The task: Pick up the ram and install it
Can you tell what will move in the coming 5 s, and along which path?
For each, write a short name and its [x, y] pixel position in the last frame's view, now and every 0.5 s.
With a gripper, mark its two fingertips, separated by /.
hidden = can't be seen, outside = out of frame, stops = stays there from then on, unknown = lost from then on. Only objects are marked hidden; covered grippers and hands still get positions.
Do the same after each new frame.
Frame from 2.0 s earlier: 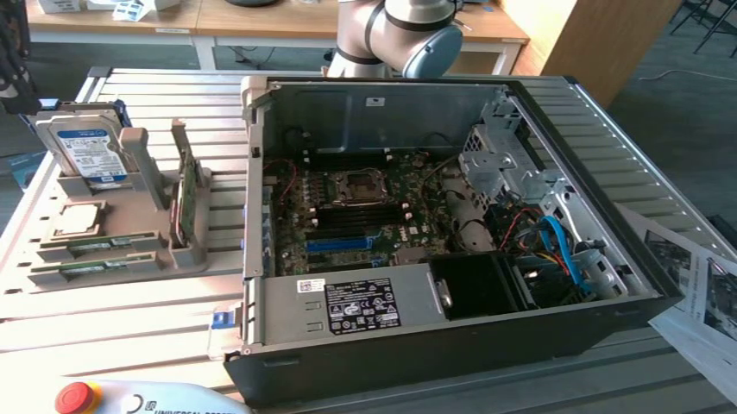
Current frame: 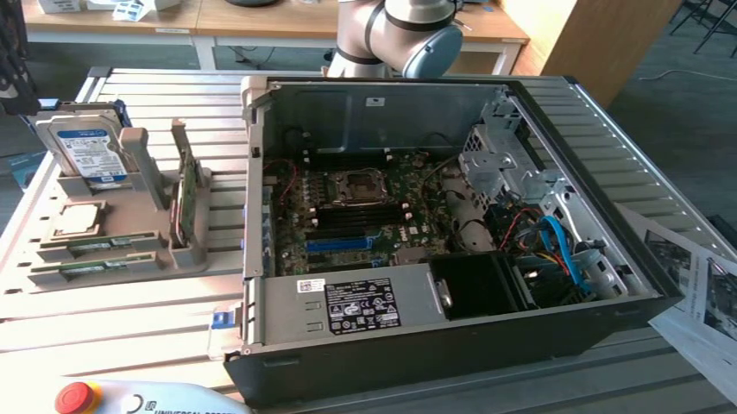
gripper: [29, 113]/[29, 114] [29, 114]/[29, 114] [29, 115]/[29, 115] [30, 116]/[30, 116] [31, 118]/[31, 118] [33, 121]/[33, 121] [35, 124]/[35, 124] stops

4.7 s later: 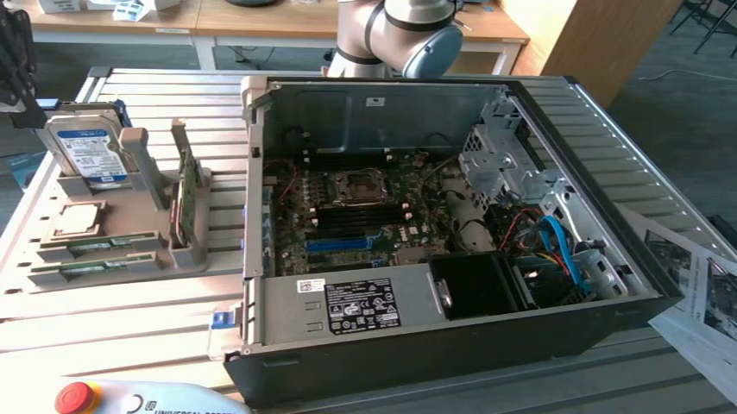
gripper: [36, 126]/[36, 126] [38, 123]/[34, 130] [39, 122]/[34, 131] [39, 122]/[34, 131] [40, 124]/[35, 132] [41, 126]/[36, 134] [43, 128]/[38, 137] [44, 131]/[40, 140] [46, 134]/[41, 142] [48, 137]/[44, 145] [50, 140]/[46, 148]

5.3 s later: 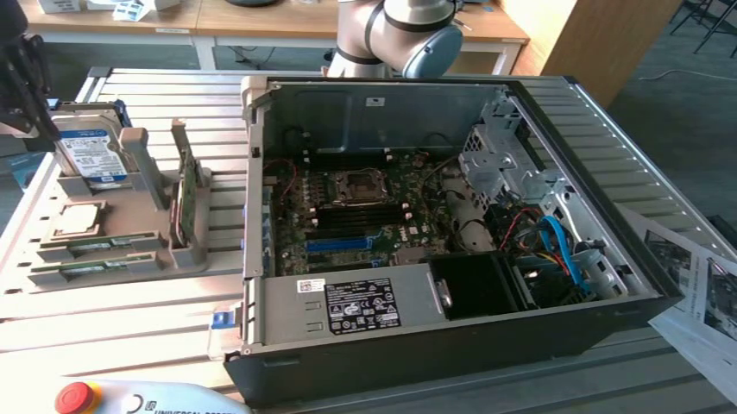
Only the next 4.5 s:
gripper: [51, 142]/[47, 150] [53, 144]/[49, 153] [55, 147]/[50, 156] [56, 150]/[52, 158] [58, 152]/[54, 161] [60, 155]/[56, 163] [61, 157]/[57, 166] stops

